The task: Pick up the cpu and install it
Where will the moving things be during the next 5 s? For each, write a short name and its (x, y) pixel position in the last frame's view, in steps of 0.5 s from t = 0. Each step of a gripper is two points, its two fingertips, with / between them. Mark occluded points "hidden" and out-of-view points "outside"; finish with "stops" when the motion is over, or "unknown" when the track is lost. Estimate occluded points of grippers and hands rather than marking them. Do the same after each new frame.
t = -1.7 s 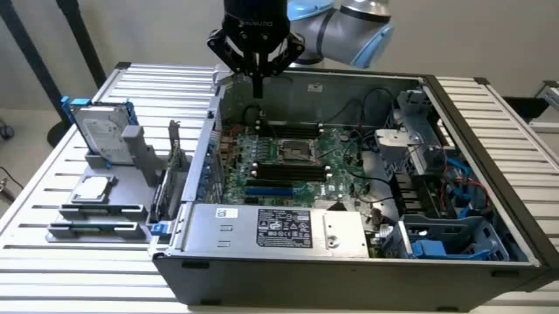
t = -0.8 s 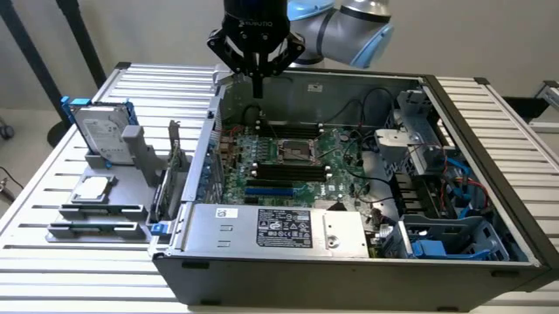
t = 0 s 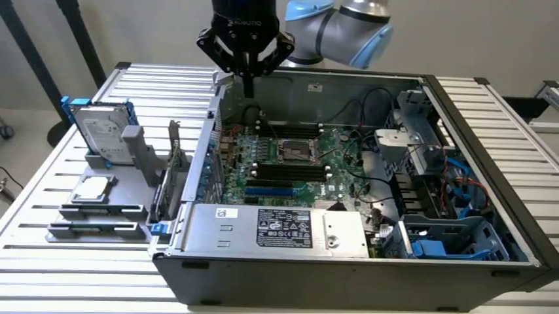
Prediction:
gripper: (250, 95)/(250, 95) (235, 94)/(235, 94) (221, 94)/(220, 94) (206, 94)/(205, 94) (191, 94)/(191, 94) (176, 95)/(176, 95) (162, 96)/(161, 96) (147, 97)/(147, 97) (133, 99)/(133, 99) (119, 100)/(118, 100) (105, 101)/(104, 101)

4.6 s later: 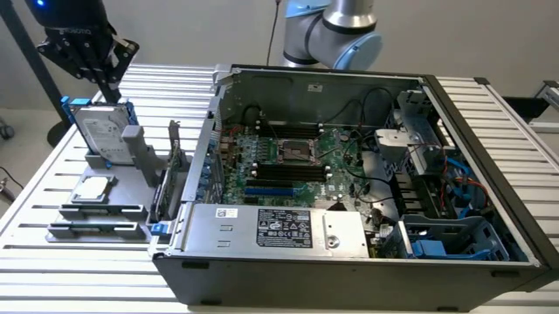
gripper: (116, 100)/(116, 100) (102, 102)/(101, 102) (88, 103)/(87, 103) (74, 104)/(73, 104) (61, 105)/(60, 105) (60, 105)/(60, 105) (60, 105)/(60, 105) (61, 105)/(60, 105) (66, 105)/(55, 105) (72, 105)/(48, 104) (78, 109)/(47, 107)

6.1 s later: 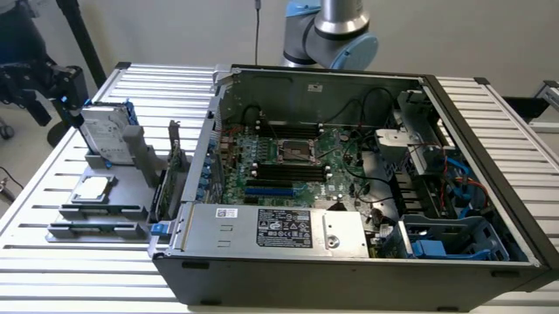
gripper: (79, 125)/(48, 123) (79, 132)/(48, 131) (83, 137)/(52, 136) (89, 141)/(58, 140) (91, 145)/(60, 144) (93, 148)/(63, 148) (96, 152)/(66, 152) (98, 156)/(68, 155) (100, 159)/(70, 159) (101, 163)/(72, 163) (102, 167)/(73, 167)

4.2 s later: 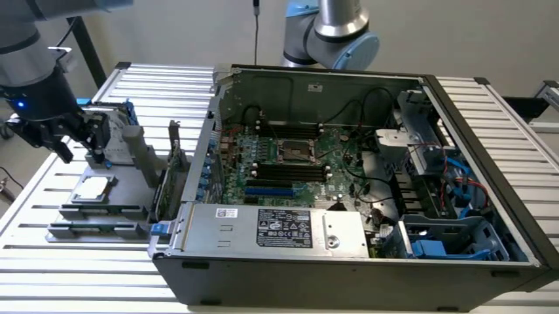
gripper: (100, 161)/(71, 161) (101, 165)/(72, 165) (102, 169)/(74, 169) (103, 174)/(75, 174) (104, 177)/(76, 178) (105, 181)/(78, 181) (107, 184)/(80, 184) stops

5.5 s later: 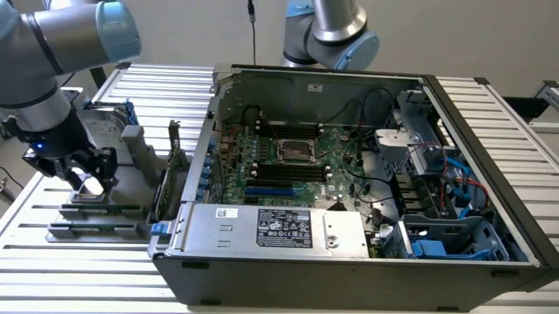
silver square CPU: (93, 188) (93, 188) (93, 188) (93, 187) (93, 187) (89, 181) (83, 174) (78, 166) (76, 158) (77, 150) (80, 140)
gripper: (108, 187)/(81, 187) (108, 188)/(81, 188) (108, 189)/(81, 189) (107, 189)/(82, 189) (106, 189)/(82, 189) (104, 185)/(79, 185) (99, 178)/(73, 178) (93, 170)/(67, 170) (90, 162)/(63, 161) (93, 153)/(64, 152) (97, 144)/(68, 142)

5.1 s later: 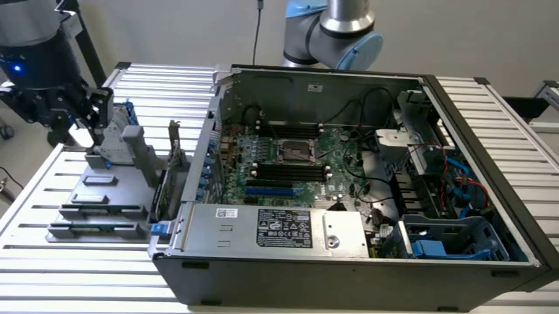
silver square CPU: (81, 138) (88, 127) (96, 117) (106, 107) (120, 104) (136, 102) (152, 102) (169, 102) (185, 102) (201, 102) (218, 102)
gripper: (99, 142)/(69, 140) (106, 132)/(75, 130) (115, 121)/(83, 119) (126, 111)/(93, 108) (139, 106)/(106, 103) (155, 105)/(122, 103) (171, 105)/(139, 103) (187, 105)/(155, 103) (203, 105)/(171, 103) (219, 105)/(187, 103) (234, 106)/(203, 103)

